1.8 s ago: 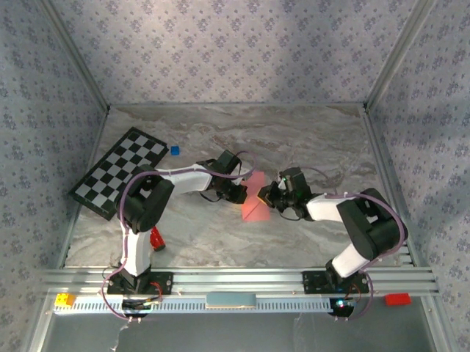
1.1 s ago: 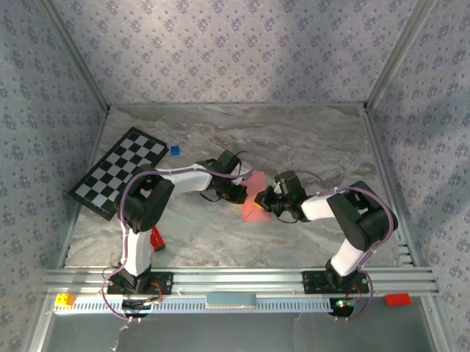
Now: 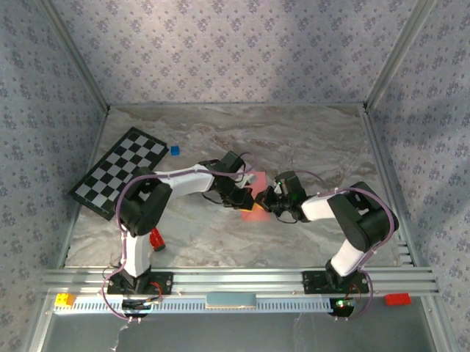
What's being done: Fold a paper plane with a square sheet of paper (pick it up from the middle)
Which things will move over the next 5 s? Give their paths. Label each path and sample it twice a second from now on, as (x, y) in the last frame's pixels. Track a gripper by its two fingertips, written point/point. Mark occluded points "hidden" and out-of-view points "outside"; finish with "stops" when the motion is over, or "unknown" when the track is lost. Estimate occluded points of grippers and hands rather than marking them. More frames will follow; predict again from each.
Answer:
robot's left gripper: (252, 210)/(252, 210) (253, 213)/(253, 213) (250, 215)/(250, 216) (244, 219)/(245, 219) (236, 224)/(236, 224) (249, 209)/(250, 209) (246, 212)/(246, 212) (246, 212)/(246, 212) (246, 212)/(246, 212) (245, 212)/(245, 212) (247, 207)/(247, 207)
robot's right gripper: (255, 201)/(255, 201) (255, 201)/(255, 201) (255, 201)/(255, 201) (254, 201)/(254, 201) (254, 200)/(255, 201) (254, 200)/(255, 201) (253, 198)/(253, 199) (255, 199)/(256, 200) (268, 188)/(268, 189) (260, 194)/(260, 194) (261, 195)/(261, 195)

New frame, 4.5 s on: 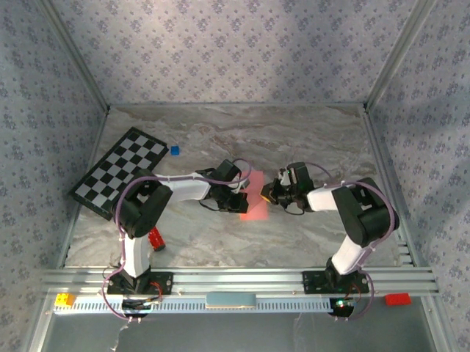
robot's left gripper: (245, 212)/(245, 212) (247, 208)/(247, 208) (255, 205)/(255, 205) (248, 213)/(249, 213) (237, 222)/(238, 222) (236, 217)/(238, 217) (240, 215)/(241, 215) (241, 216)/(242, 216) (241, 216)/(243, 216) (242, 208)/(244, 208) (234, 207)/(235, 206)
robot's right gripper: (260, 193)/(260, 194) (261, 195)/(261, 195) (261, 195)/(261, 195) (261, 195)/(261, 195) (261, 195)/(261, 195) (258, 195)/(259, 196) (254, 194)/(256, 195) (252, 202)/(253, 202) (251, 200)/(252, 201) stops

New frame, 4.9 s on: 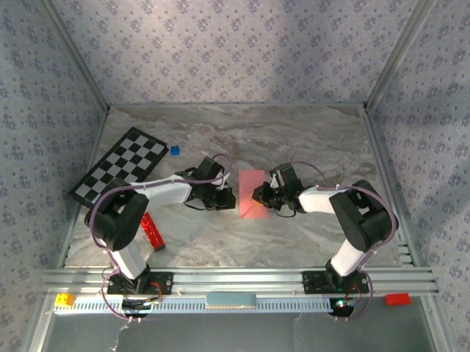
robot's left gripper: (234, 207)/(235, 207) (242, 207)/(243, 207) (245, 211)/(245, 211) (245, 215)/(245, 215) (245, 216)/(245, 216) (245, 210)/(247, 210) (244, 209)/(245, 209) (244, 214)/(244, 214) (244, 214)/(244, 214) (242, 216)/(244, 216) (239, 211)/(241, 211)

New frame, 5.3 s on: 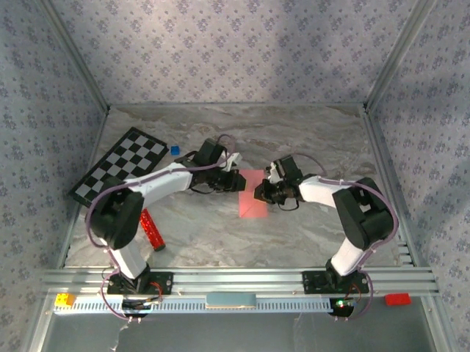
pink folded paper: (253, 194) (253, 194) (252, 195) (253, 196) (252, 195) (253, 196) (252, 196) (252, 197) (263, 194) (275, 194) (275, 196)
robot's left gripper: (245, 189)/(247, 189) (248, 195)/(249, 195) (244, 203)/(244, 203) (246, 205)/(246, 205) (246, 205)/(246, 205) (246, 205)/(246, 205) (246, 205)/(246, 205) (243, 200)/(246, 200) (228, 189)/(233, 189) (203, 183)/(211, 182) (189, 186)/(201, 182)
robot's right gripper: (254, 197)/(256, 198) (263, 201)/(267, 203) (261, 206)/(267, 210) (259, 209)/(267, 214) (256, 197)/(263, 202) (256, 194)/(262, 198) (259, 192)/(261, 194) (259, 193)/(260, 193) (266, 188)/(267, 189) (279, 187)/(279, 187) (286, 187)/(287, 187)

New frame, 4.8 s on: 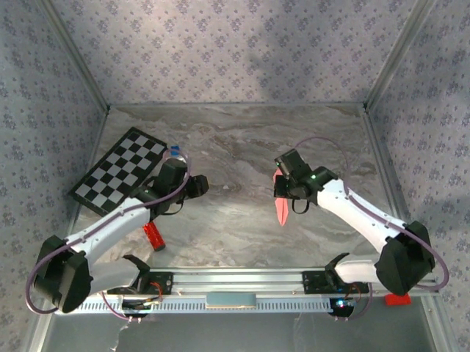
pink folded paper: (281, 195) (268, 198) (257, 200) (252, 200) (252, 200) (252, 199) stops
robot's left gripper: (194, 185)/(205, 182) (176, 185)/(190, 179) (169, 188)/(185, 181) (196, 190)/(207, 186) (221, 195)/(229, 192) (229, 200)/(236, 196) (233, 203)/(238, 200) (236, 206)/(242, 203) (238, 204)/(242, 202) (239, 202)/(242, 200) (236, 202)/(236, 202)
robot's right gripper: (283, 188)/(284, 188) (274, 187)/(274, 187) (235, 198)/(245, 195) (260, 197)/(264, 198) (260, 201)/(261, 201) (260, 203)/(260, 203) (260, 202)/(260, 202) (260, 202)/(260, 202) (260, 202)/(260, 202) (260, 202)/(260, 202) (255, 197)/(261, 200)

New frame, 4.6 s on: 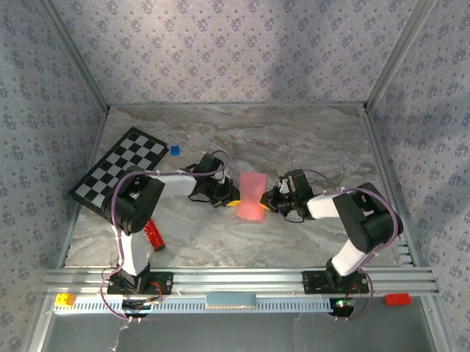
pink folded paper: (252, 197) (250, 195) (247, 194) (245, 194) (245, 194) (244, 195) (239, 195) (236, 202) stops
robot's left gripper: (240, 202)/(241, 201) (235, 200)/(235, 200) (235, 198)/(235, 198) (235, 198)/(235, 198) (235, 199)/(235, 198) (222, 198)/(231, 191) (213, 189)/(221, 184) (225, 183)/(229, 180) (233, 189)/(235, 187) stops
robot's right gripper: (259, 202)/(260, 202) (251, 192)/(260, 195) (227, 217)/(237, 208) (234, 215)/(241, 207) (237, 210)/(238, 209) (239, 208)/(240, 208) (234, 207)/(234, 207) (231, 215)/(231, 215) (231, 219)/(231, 219) (236, 214)/(236, 214) (240, 212)/(240, 212)

